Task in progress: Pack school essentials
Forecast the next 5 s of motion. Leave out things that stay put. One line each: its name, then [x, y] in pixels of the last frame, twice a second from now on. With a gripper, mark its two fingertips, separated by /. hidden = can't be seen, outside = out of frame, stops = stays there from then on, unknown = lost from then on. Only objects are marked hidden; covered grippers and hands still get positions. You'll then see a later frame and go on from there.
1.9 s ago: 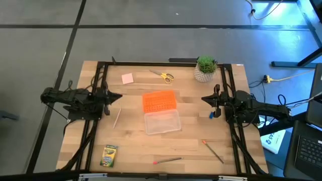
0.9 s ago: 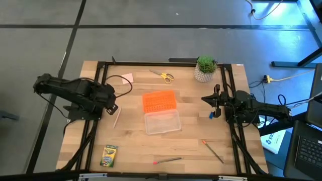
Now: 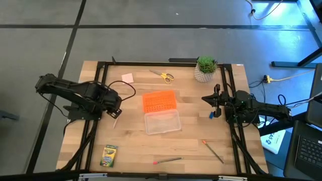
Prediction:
white pencil: [117, 118] [117, 118] [117, 118] [117, 118] [117, 118] [118, 117] [119, 117] [124, 115] [137, 115] [151, 115] [154, 117]
robot's left gripper: [110, 109]/[113, 112] [115, 116]/[118, 118] [113, 120]/[116, 122] [115, 121]/[117, 123] [114, 121]/[117, 123] [114, 121]/[115, 122] [115, 122]/[116, 122] [125, 120]/[125, 120] [143, 116]/[143, 117] [153, 118]/[153, 118] [152, 119]/[152, 119]
robot's right gripper: [202, 98]/[202, 98] [202, 98]/[202, 98] [202, 98]/[202, 98] [206, 96]/[206, 96] [200, 96]/[200, 95] [194, 99]/[194, 98] [197, 108]/[197, 107] [197, 110]/[197, 110] stops

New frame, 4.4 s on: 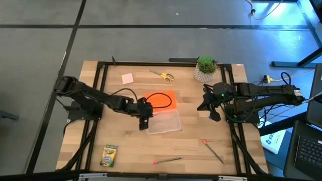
robot's left gripper: [153, 117]/[153, 117] [153, 119]/[153, 119] [152, 118]/[152, 119] [152, 118]/[152, 118] [151, 118]/[151, 119] [151, 118]/[151, 119] [151, 117]/[151, 120] [151, 114]/[151, 117] [145, 99]/[146, 102] [127, 105]/[128, 108] [123, 92]/[125, 94]
robot's right gripper: [197, 110]/[197, 110] [197, 110]/[197, 110] [197, 110]/[197, 110] [197, 110]/[197, 110] [197, 110]/[197, 110] [197, 110]/[197, 110] [197, 110]/[197, 110] [197, 110]/[197, 110] [193, 100]/[193, 100] [187, 103]/[187, 102] [185, 103]/[185, 102]

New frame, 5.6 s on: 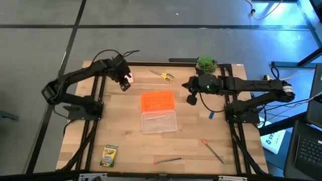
robot's left gripper: [126, 81]/[128, 83] [125, 79]/[126, 81] [124, 80]/[125, 82] [123, 77]/[126, 83] [125, 74]/[128, 85] [125, 76]/[127, 86] [124, 75]/[127, 84] [125, 74]/[128, 84] [126, 71]/[127, 81] [125, 72]/[127, 82] [125, 73]/[126, 83]

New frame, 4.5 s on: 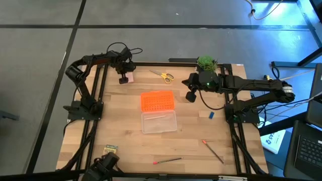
pink sticky note pad: [128, 77] [128, 77] [128, 77] [128, 76] [131, 78] [138, 90] [144, 107] [146, 116] [148, 119] [150, 122] [151, 123]
robot's left gripper: [125, 72]/[127, 82] [125, 73]/[126, 83] [126, 74]/[127, 83] [125, 75]/[127, 83] [127, 75]/[129, 83] [135, 85]/[138, 93] [142, 104]/[144, 113] [146, 111]/[148, 121] [147, 115]/[148, 124] [147, 116]/[149, 125] [149, 120]/[150, 129]
robot's right gripper: [182, 82]/[182, 82] [182, 82]/[182, 82] [182, 82]/[182, 82] [182, 82]/[182, 82] [182, 82]/[182, 82] [182, 82]/[182, 82] [182, 82]/[182, 82] [180, 97]/[180, 97] [182, 107]/[182, 107] stops

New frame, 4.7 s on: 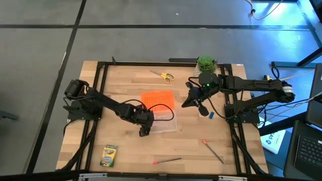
robot's left gripper: [148, 118]/[150, 127] [148, 120]/[150, 129] [148, 120]/[150, 131] [148, 119]/[150, 132] [147, 111]/[150, 124] [142, 100]/[144, 113] [138, 88]/[141, 101] [135, 80]/[139, 92] [133, 77]/[139, 89] [135, 82]/[140, 94] [136, 82]/[140, 94]
robot's right gripper: [182, 107]/[182, 107] [182, 107]/[182, 107] [182, 107]/[182, 107] [182, 107]/[182, 107] [182, 107]/[182, 106] [182, 107]/[182, 106] [180, 104]/[180, 103] [179, 78]/[179, 78] [174, 69]/[175, 66] [169, 78]/[172, 73] [172, 74]/[174, 71]

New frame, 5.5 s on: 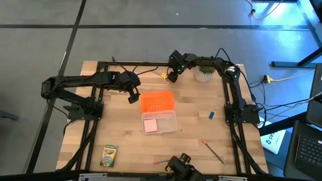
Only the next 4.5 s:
yellow-handled scissors: [164, 76] [164, 76] [164, 76] [163, 78] [160, 81] [161, 94] [161, 98] [159, 101] [157, 110] [156, 114]
robot's left gripper: [136, 82]/[140, 94] [136, 82]/[140, 94] [136, 82]/[140, 94] [136, 82]/[140, 94] [136, 83]/[140, 94] [134, 83]/[139, 95] [134, 83]/[138, 95] [134, 83]/[138, 95] [135, 87]/[139, 100] [137, 93]/[138, 106]
robot's right gripper: [171, 76]/[174, 73] [172, 77]/[174, 74] [174, 76]/[174, 76] [173, 76]/[173, 75] [169, 76]/[169, 76] [170, 88]/[170, 88] [170, 96]/[170, 95] [169, 95]/[169, 94] [167, 105]/[167, 105] [167, 111]/[167, 110]

